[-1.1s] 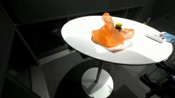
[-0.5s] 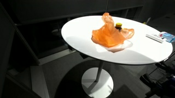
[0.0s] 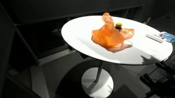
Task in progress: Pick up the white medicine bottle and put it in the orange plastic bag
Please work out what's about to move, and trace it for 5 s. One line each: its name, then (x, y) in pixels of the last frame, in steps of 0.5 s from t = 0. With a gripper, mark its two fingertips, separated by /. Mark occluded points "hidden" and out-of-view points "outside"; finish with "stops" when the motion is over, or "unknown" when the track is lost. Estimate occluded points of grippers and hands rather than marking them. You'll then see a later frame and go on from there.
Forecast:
white medicine bottle: (124, 31) (124, 31) (124, 31) (124, 31) (124, 31) (124, 31) (124, 31) (124, 31) (123, 25) (120, 18) (119, 12)
gripper: outside (149, 8)/(148, 10) (145, 12)/(146, 15) (139, 15)/(140, 18) (129, 25)/(131, 28) (125, 29)/(128, 33) (125, 28)/(127, 32) (123, 31)/(125, 35) (123, 29)/(124, 32) (122, 18)/(123, 21) (122, 14)/(123, 16)

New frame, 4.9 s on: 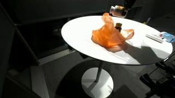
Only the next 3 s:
white medicine bottle: (118, 11) (125, 15) (130, 23) (125, 30) (119, 34) hidden hidden
gripper: (122, 13)/(123, 16) (129, 17)/(132, 18) (134, 26)/(138, 27) (129, 31)/(132, 33) (122, 36)/(124, 38) (126, 29)/(129, 32) (142, 15)/(142, 18)

